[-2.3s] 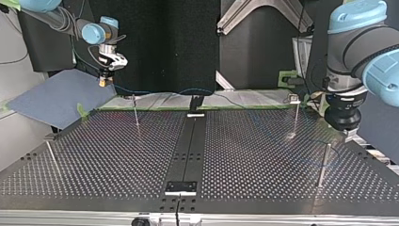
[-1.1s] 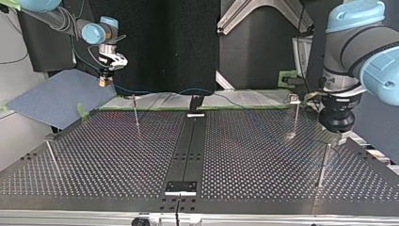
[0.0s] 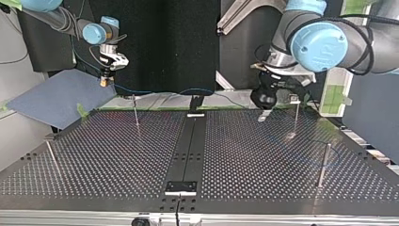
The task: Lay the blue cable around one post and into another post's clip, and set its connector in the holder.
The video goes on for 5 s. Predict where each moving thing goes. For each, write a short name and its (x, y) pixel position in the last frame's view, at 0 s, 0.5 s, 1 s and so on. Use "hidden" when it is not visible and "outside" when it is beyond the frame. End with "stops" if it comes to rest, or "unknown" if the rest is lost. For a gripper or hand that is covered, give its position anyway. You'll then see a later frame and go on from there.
robot's left gripper: (257, 113) (229, 91) (222, 71) (211, 70) (211, 69) (213, 73) (211, 77) (211, 72) (210, 74) (201, 90) (199, 89)
robot's right gripper: (107, 82) (107, 81) (102, 79) (108, 80) (111, 81) (112, 82) (113, 83) (116, 84) stops

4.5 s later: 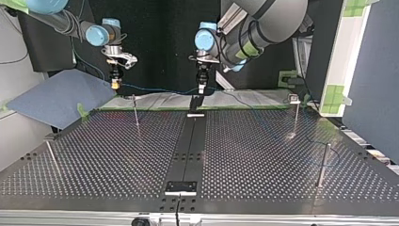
robot's left gripper: (201, 90) (199, 89) (198, 91) (197, 87) (200, 84) (202, 84) (204, 88) (205, 90) (209, 89) (212, 91) (217, 94)

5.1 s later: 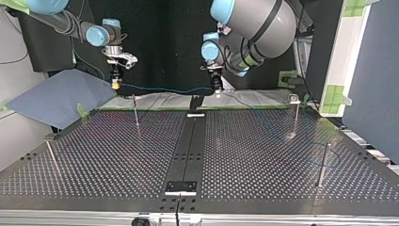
robot's left gripper: (218, 95) (217, 95) (213, 90) (207, 87) (206, 86) (207, 89) stops

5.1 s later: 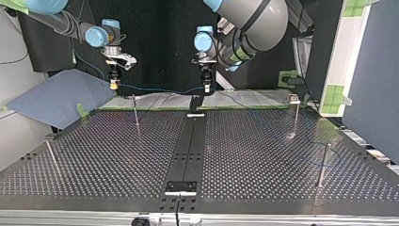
blue cable: (252, 112) (252, 112) (251, 112) (250, 113) (246, 115) (241, 117) (237, 118) stops
robot's left gripper: (207, 91) (206, 91) (206, 91) (204, 91) (195, 90) (181, 90) (175, 88) (172, 89) (173, 88) (177, 90) (178, 90)
robot's right gripper: (115, 85) (116, 85) (116, 85) (114, 84) (108, 82) (105, 83) (103, 84) (100, 86) (102, 89) (103, 88) (108, 88)

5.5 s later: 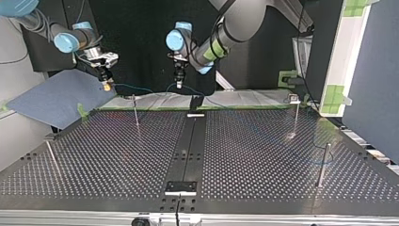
blue cable: (238, 117) (236, 117) (235, 117) (233, 117) (232, 117) (231, 117) (231, 117) stops
robot's left gripper: (179, 87) (176, 86) (177, 85) (172, 82) (167, 81) (167, 83) (167, 82) (167, 83) (167, 82) (167, 85) (167, 86)
robot's right gripper: (109, 86) (103, 85) (91, 84) (84, 83) (84, 85) (83, 86) (82, 87) (82, 87) (80, 87) stops

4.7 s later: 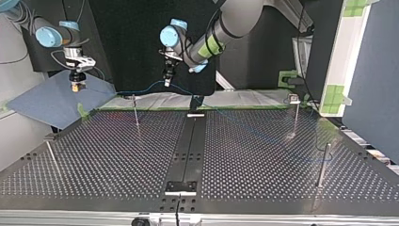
robot's left gripper: (167, 85) (167, 87) (164, 90) (166, 88) (165, 81) (168, 82) (169, 87) (170, 93) (171, 96) stops
robot's right gripper: (79, 87) (77, 90) (78, 93) (77, 92) (78, 92) (82, 93) (81, 93) (81, 94) (84, 94) stops

